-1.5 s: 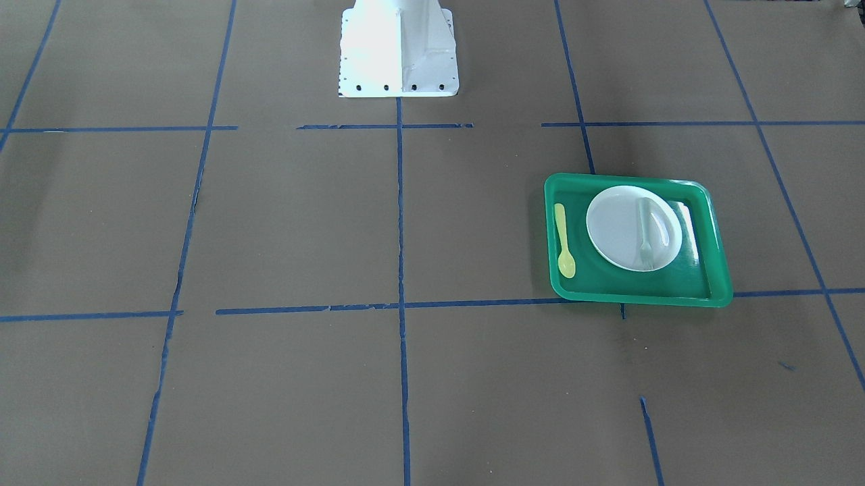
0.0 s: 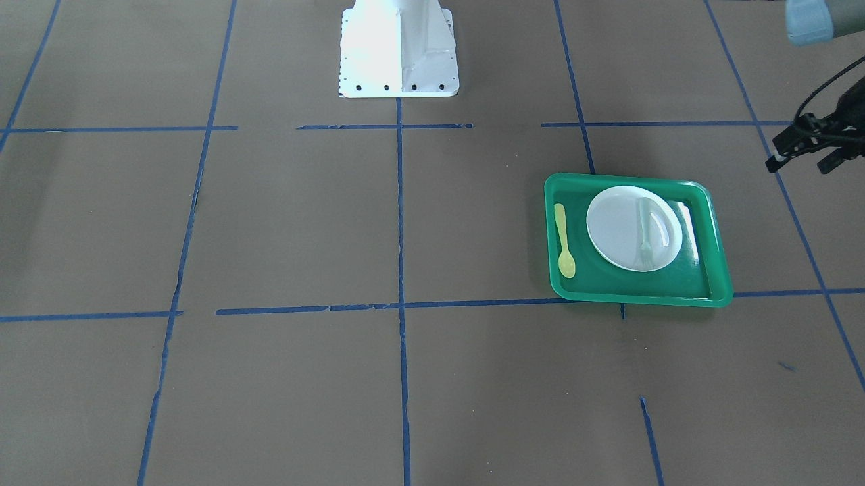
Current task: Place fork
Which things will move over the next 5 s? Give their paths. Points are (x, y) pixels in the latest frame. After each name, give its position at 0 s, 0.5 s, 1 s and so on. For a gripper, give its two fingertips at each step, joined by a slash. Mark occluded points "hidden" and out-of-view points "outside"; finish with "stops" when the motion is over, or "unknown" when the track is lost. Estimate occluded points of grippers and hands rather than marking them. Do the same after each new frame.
pale translucent plastic fork: (645, 231) (645, 231) (645, 231) (645, 231) (645, 231) (645, 231) (643, 233) (641, 235) (656, 236) (673, 237) (690, 237)
robot's left gripper: (818, 171)/(770, 169) (725, 188)/(678, 182) (695, 227)/(647, 222) (670, 239)/(624, 236) (667, 236)/(623, 233) (654, 230)/(612, 228) (648, 230)/(613, 228) (645, 230)/(616, 228) (637, 230)/(626, 229) (642, 220)/(634, 219) (684, 226)/(675, 225)

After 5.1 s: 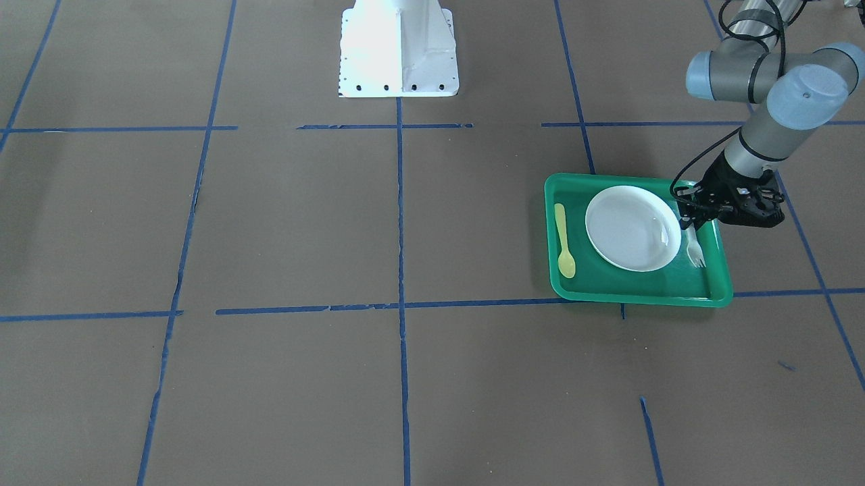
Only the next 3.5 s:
robot's left gripper: (689, 228)/(681, 227) (701, 233)/(692, 232) (736, 235)/(700, 231) (852, 239)/(791, 230) outside/(860, 195) outside outside outside

